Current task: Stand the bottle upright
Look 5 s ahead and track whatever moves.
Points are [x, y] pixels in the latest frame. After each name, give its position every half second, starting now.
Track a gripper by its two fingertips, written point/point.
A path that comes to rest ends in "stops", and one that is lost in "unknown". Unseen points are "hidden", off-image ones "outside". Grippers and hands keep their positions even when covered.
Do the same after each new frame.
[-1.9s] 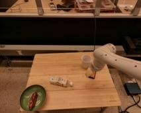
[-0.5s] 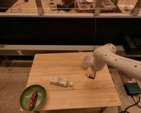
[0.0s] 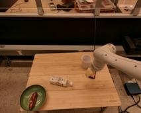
robot's right gripper: [97, 70]/[86, 76] [95, 70]/[85, 76] [87, 69]/[79, 78] [85, 67]/[77, 77] [78, 65]/[74, 77] [78, 68]/[76, 80] [76, 71]/[74, 84] [73, 75]/[72, 87] [72, 74]/[71, 87] [71, 75]/[70, 87] [71, 77]/[70, 89]

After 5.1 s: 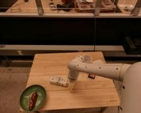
clear plastic bottle with white label: [61, 82] [61, 82] [61, 82] [61, 82] [61, 82] [61, 82] [61, 82] [61, 81] [61, 80] [63, 79] [64, 79]
robot's right gripper: [71, 77]/[70, 89] [73, 77]/[71, 88] [74, 77]/[71, 88] [74, 77]/[71, 89] [73, 77]/[71, 89] [72, 77]/[70, 88] [71, 79]/[70, 87] [71, 80]/[70, 85] [72, 78]/[71, 82] [73, 75]/[73, 80] [74, 73]/[74, 78]

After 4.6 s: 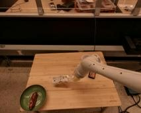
clear plastic bottle with white label: [63, 79] [64, 79] [65, 79] [67, 79] [69, 79] [69, 79] [72, 80] [75, 80] [79, 80] [81, 79] [82, 80]
robot's right gripper: [73, 75]/[73, 80] [74, 73]/[74, 78] [75, 73]/[75, 78] [76, 72]/[77, 78] [78, 72]/[79, 77] [79, 72]/[80, 77] [82, 73]/[82, 78] [85, 73]/[86, 78] [88, 73]/[89, 78] [91, 72]/[91, 77] [91, 72]/[92, 77]

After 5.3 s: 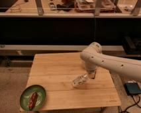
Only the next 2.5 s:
clear plastic bottle with white label: [81, 80] [77, 81] [78, 81] [81, 79] stops
robot's right gripper: [90, 72]/[91, 77] [86, 72]/[88, 77] [86, 71]/[87, 76] [90, 69]/[91, 74] stops

